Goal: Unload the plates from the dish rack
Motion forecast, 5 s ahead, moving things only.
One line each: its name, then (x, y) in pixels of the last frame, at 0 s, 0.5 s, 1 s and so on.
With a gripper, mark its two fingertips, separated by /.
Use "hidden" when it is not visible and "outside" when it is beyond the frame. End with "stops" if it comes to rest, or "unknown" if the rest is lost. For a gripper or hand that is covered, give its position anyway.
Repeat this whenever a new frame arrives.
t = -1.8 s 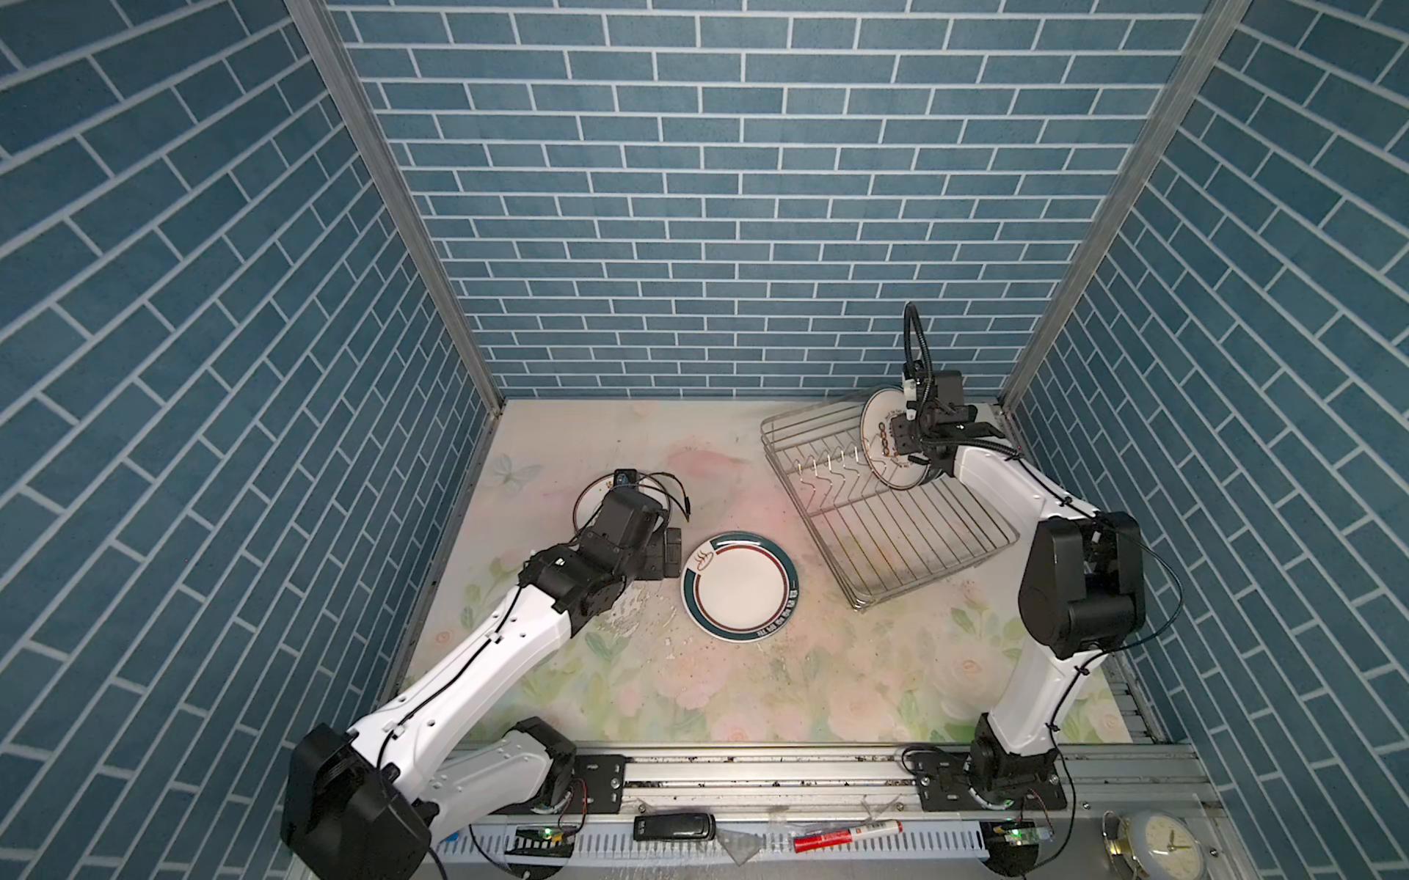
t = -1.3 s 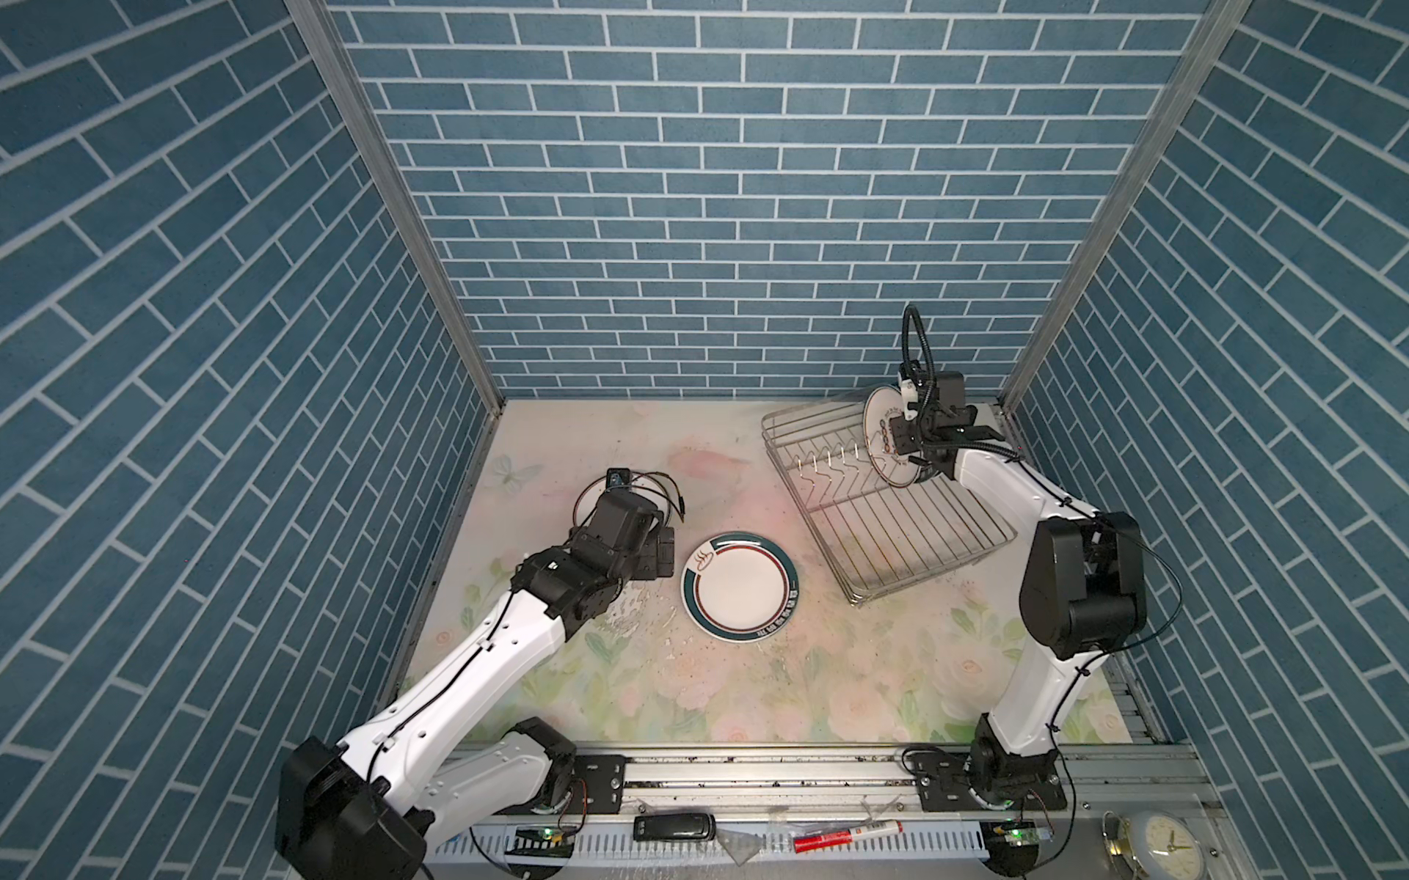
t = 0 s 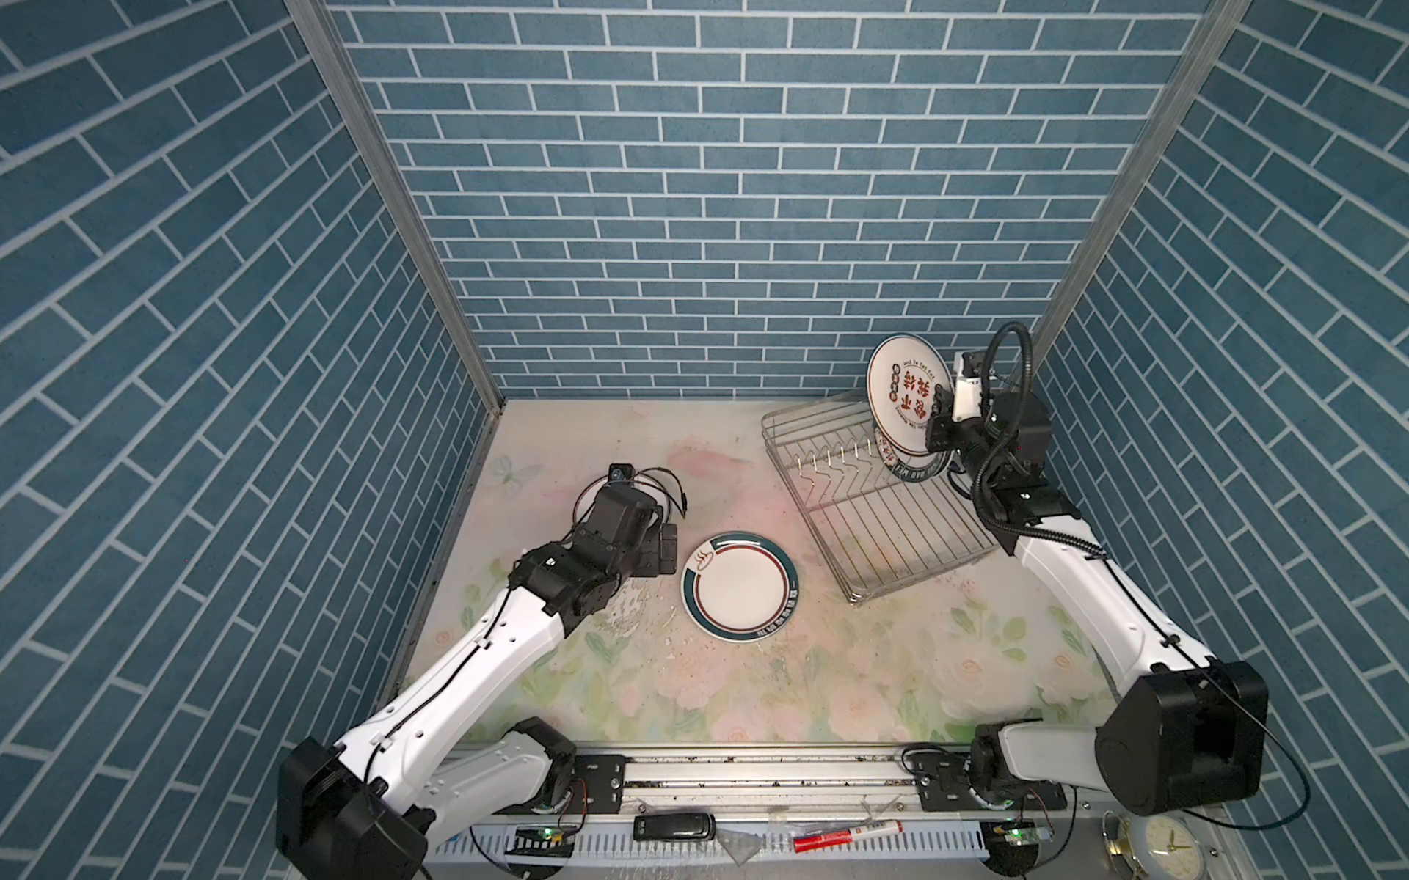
white plate with red characters: (909, 396) (859, 425) (809, 454) (763, 476) (733, 488) (726, 486) (723, 489) (717, 498) (691, 518) (662, 552) (686, 572)
robot's left gripper: (606, 536)/(667, 537) (623, 520)/(682, 518) (672, 505)/(724, 503) (671, 496)/(723, 494) (674, 497)/(706, 492) (679, 502)/(692, 499) (679, 500)/(684, 498) (679, 499)/(681, 498) (634, 513)/(637, 512) (620, 551)/(622, 550) (644, 570)/(646, 569)
robot's right gripper: (939, 391)/(944, 391) (910, 429)/(912, 431) (841, 465)/(842, 468) (791, 490)/(791, 493) (763, 487)/(764, 490) (756, 487)/(757, 489) (748, 486)/(751, 490) (736, 484)/(759, 497) (783, 481)/(829, 486) (858, 492)/(918, 494) (883, 516)/(946, 518)

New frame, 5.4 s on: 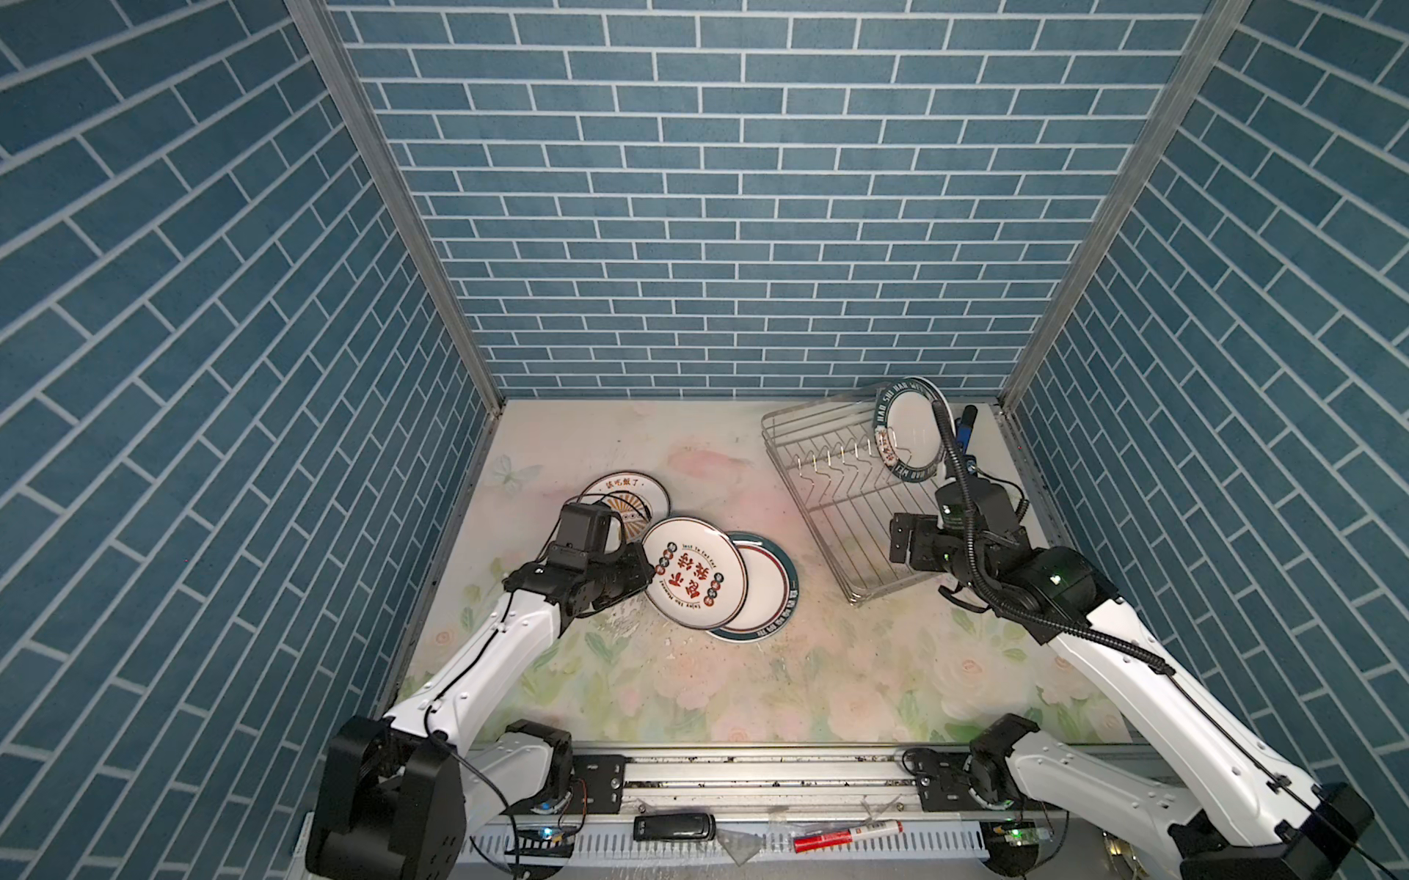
white plate with red characters: (694, 572) (709, 572) (722, 576) (730, 580) stops
robot's left gripper: (652, 572)/(654, 571) (668, 572)/(670, 571) (677, 579)/(685, 575) (676, 591)/(691, 584) (681, 587)/(708, 579) (652, 562)/(698, 555) (612, 525)/(671, 518) (595, 532)/(656, 524) stops
robot's right gripper: (894, 524)/(958, 528) (908, 531)/(972, 539) (904, 534)/(966, 542) (900, 535)/(961, 543) (899, 538)/(960, 545) (919, 514)/(983, 521) (939, 439)/(1007, 445) (919, 409)/(980, 408) (911, 412)/(964, 409) (906, 420)/(951, 417) (907, 412)/(950, 410)

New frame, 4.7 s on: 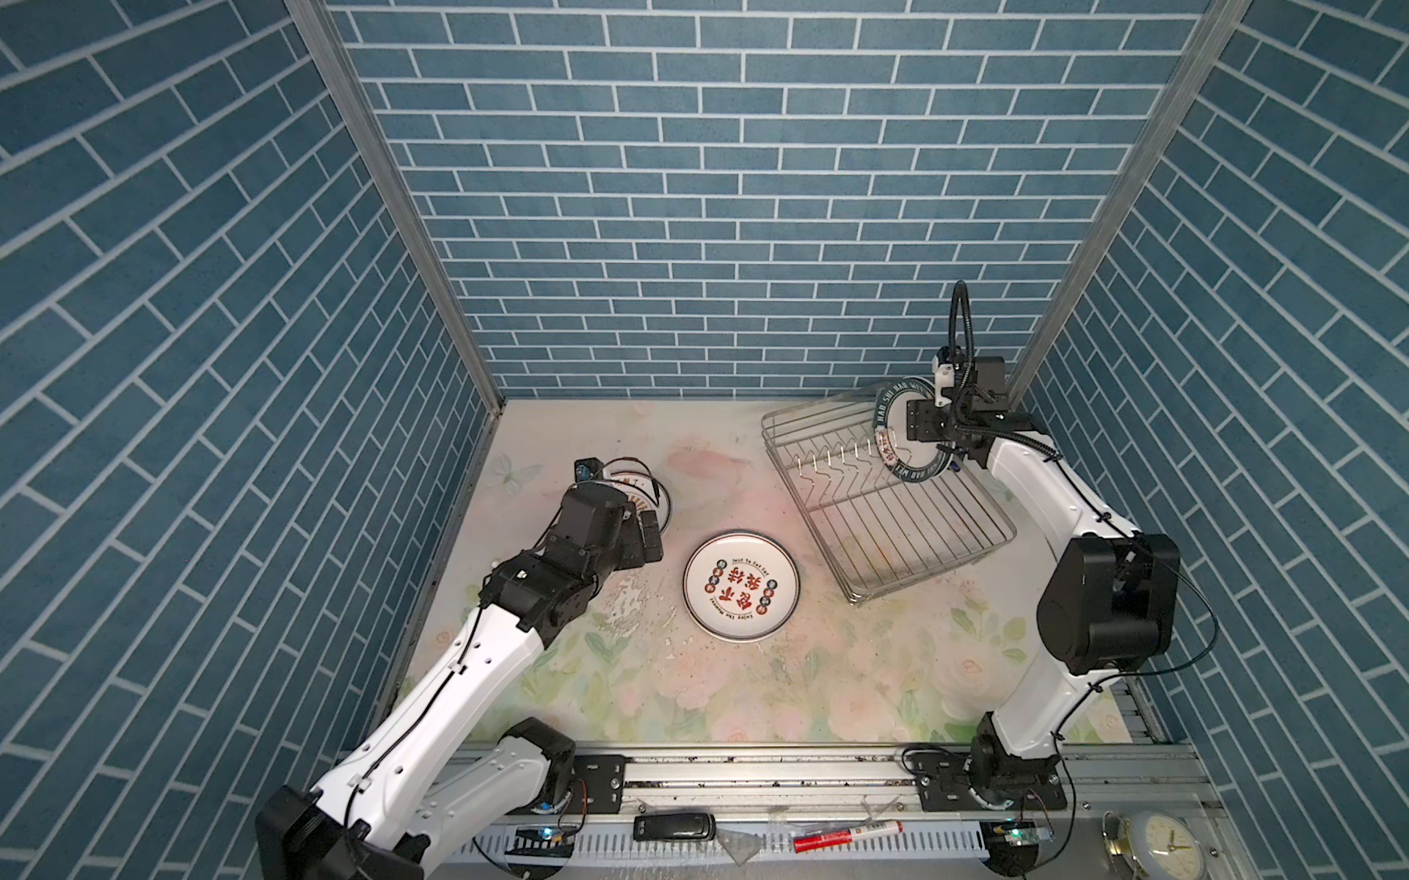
plate with green lettered rim: (914, 429) (914, 429) (914, 429) (909, 431) (908, 430) (910, 427) (921, 421) (941, 411) (934, 428) (901, 455) (856, 473)
robot's left gripper: (592, 531)/(653, 522) (593, 533)/(654, 525) (592, 535)/(653, 528) (592, 539)/(653, 533) (591, 538)/(652, 532) (594, 538)/(654, 531) (589, 549)/(649, 542) (598, 542)/(657, 539) (615, 530)/(672, 527) (639, 533)/(691, 529) (668, 525)/(713, 524)
robot's right gripper: (907, 416)/(951, 413) (907, 413)/(947, 410) (907, 420)/(942, 418) (912, 432)/(929, 431) (918, 434)/(926, 434) (920, 436)/(926, 436) (937, 411)/(943, 410) (964, 403)/(971, 402) (956, 447)/(962, 448) (913, 481)/(915, 484) (870, 493)/(871, 496)

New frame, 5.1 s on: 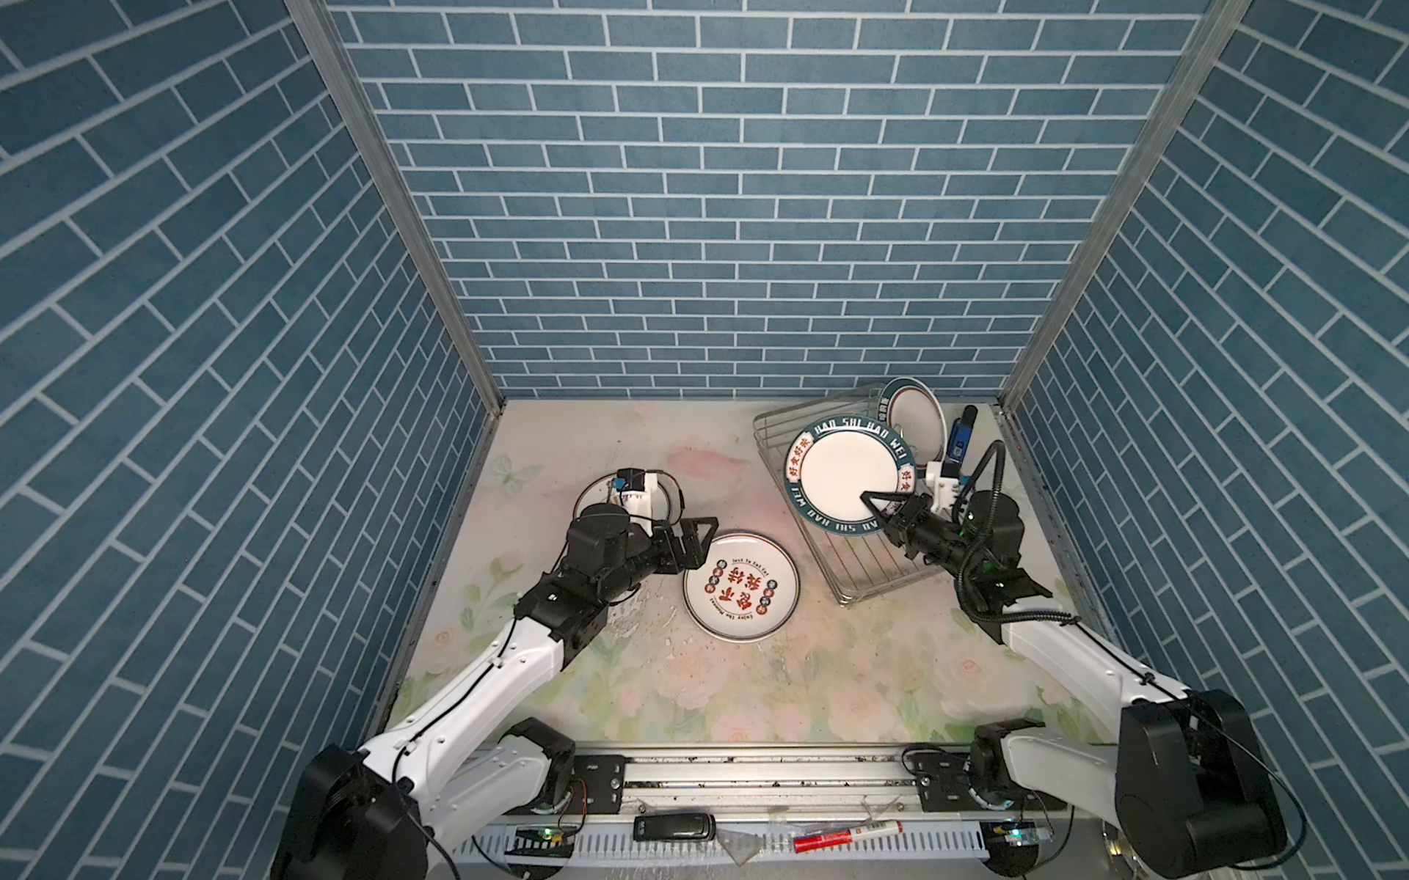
plate with green lettered rim: (850, 475) (790, 486) (764, 493) (755, 497) (759, 497) (750, 512) (706, 522) (673, 559) (686, 575) (702, 583) (728, 583)
robot's left gripper: (672, 524)/(716, 523) (688, 521)/(728, 517) (703, 514)/(733, 509) (712, 514)/(725, 511) (716, 512)/(721, 510) (714, 518)/(717, 517) (658, 527)/(662, 526) (636, 569)/(640, 568) (648, 584)/(651, 582) (654, 591)/(661, 588) (662, 595)/(670, 591)
robot's right gripper: (863, 495)/(864, 499) (807, 505)/(808, 509) (782, 511)/(783, 514) (773, 515)/(775, 517) (771, 515)/(775, 520) (766, 512)/(783, 525) (823, 487)/(871, 497) (911, 504)/(977, 517) (908, 513)/(974, 520) stops

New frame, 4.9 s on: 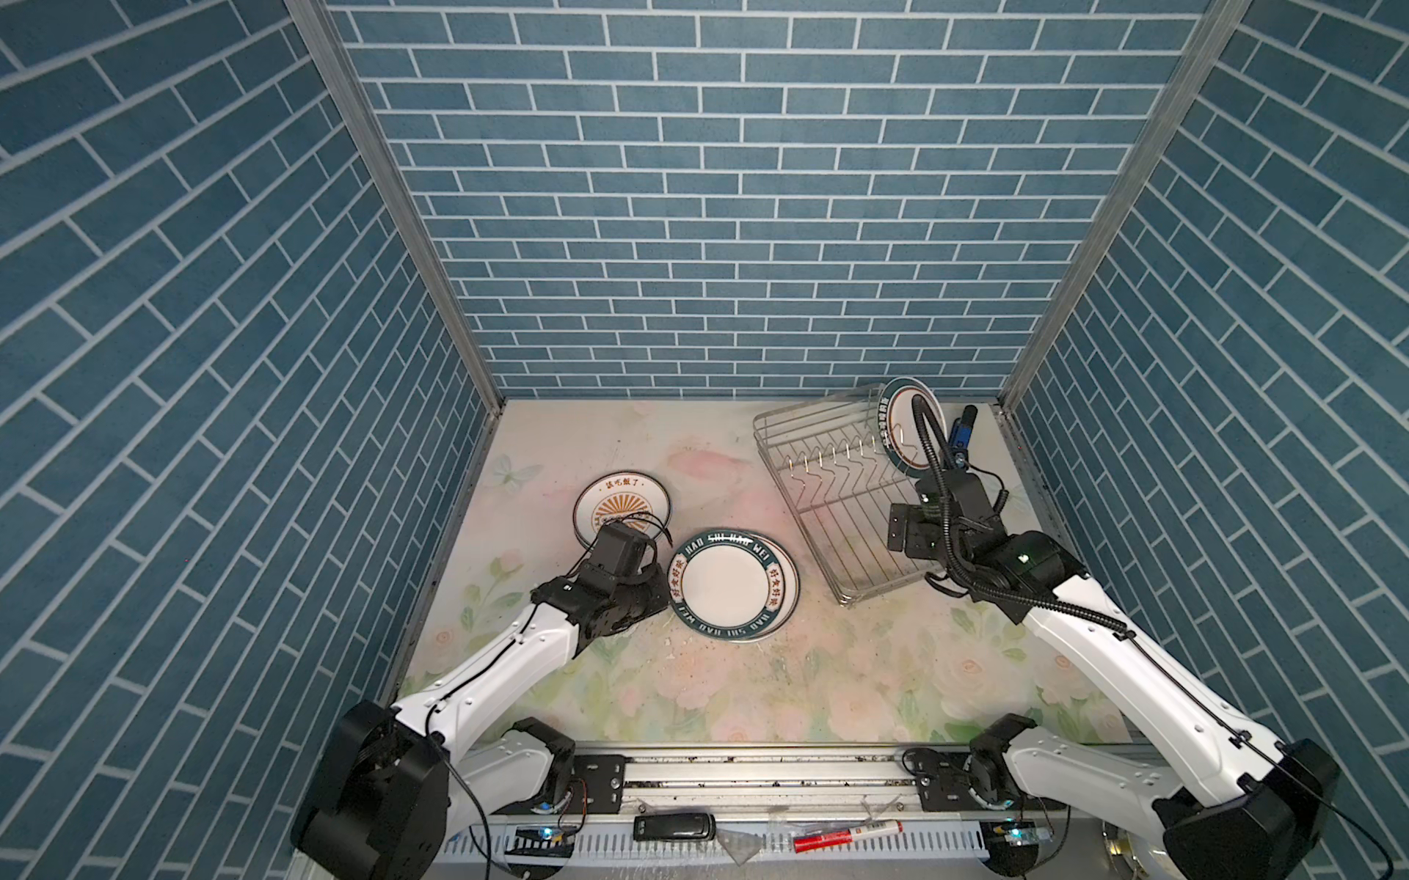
robot's left gripper: (661, 594)/(669, 590) (659, 600)/(679, 591) (629, 562)/(673, 552) (611, 548)/(664, 539) (595, 544)/(652, 532) (584, 545)/(643, 530) (579, 544)/(639, 529) (581, 546)/(640, 532) (584, 546)/(644, 533) (595, 546)/(653, 534) (602, 556)/(658, 543)
robot's right gripper: (899, 515)/(964, 520) (898, 517)/(962, 520) (925, 486)/(988, 491) (928, 438)/(987, 439) (934, 430)/(986, 432) (930, 427)/(965, 429) (932, 419)/(953, 420) stops

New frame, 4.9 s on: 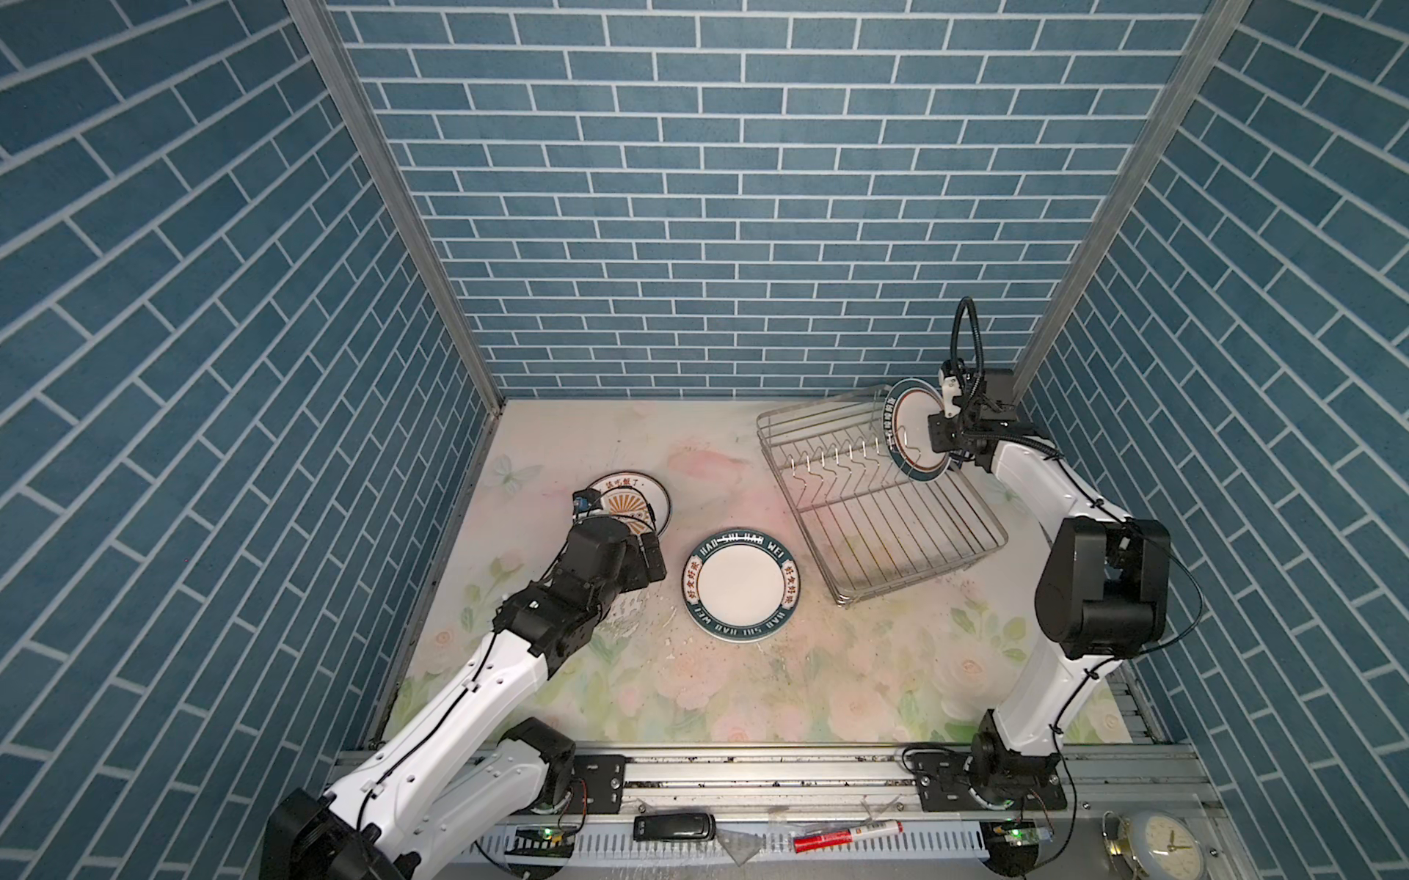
plate with green and red rings: (918, 429) (894, 425) (899, 406) (911, 390) (935, 385) (922, 398) (859, 406) (801, 426) (764, 457) (727, 489) (711, 505)
robot's left gripper: (600, 554)/(657, 541) (604, 555)/(659, 543) (611, 554)/(666, 542) (621, 556)/(674, 546) (637, 553)/(689, 544) (645, 548)/(696, 540) (630, 548)/(683, 540) (616, 552)/(669, 546) (625, 554)/(677, 551) (634, 554)/(682, 550) (650, 536)/(682, 525)
robot's right gripper: (941, 423)/(945, 422) (922, 418)/(925, 417) (926, 405)/(930, 404) (938, 389)/(941, 388) (968, 395)/(972, 395) (961, 425)/(964, 427) (890, 445)/(892, 447) (817, 423)/(818, 425) (780, 462)/(781, 464) (759, 498)/(761, 500) (751, 515)/(752, 517)

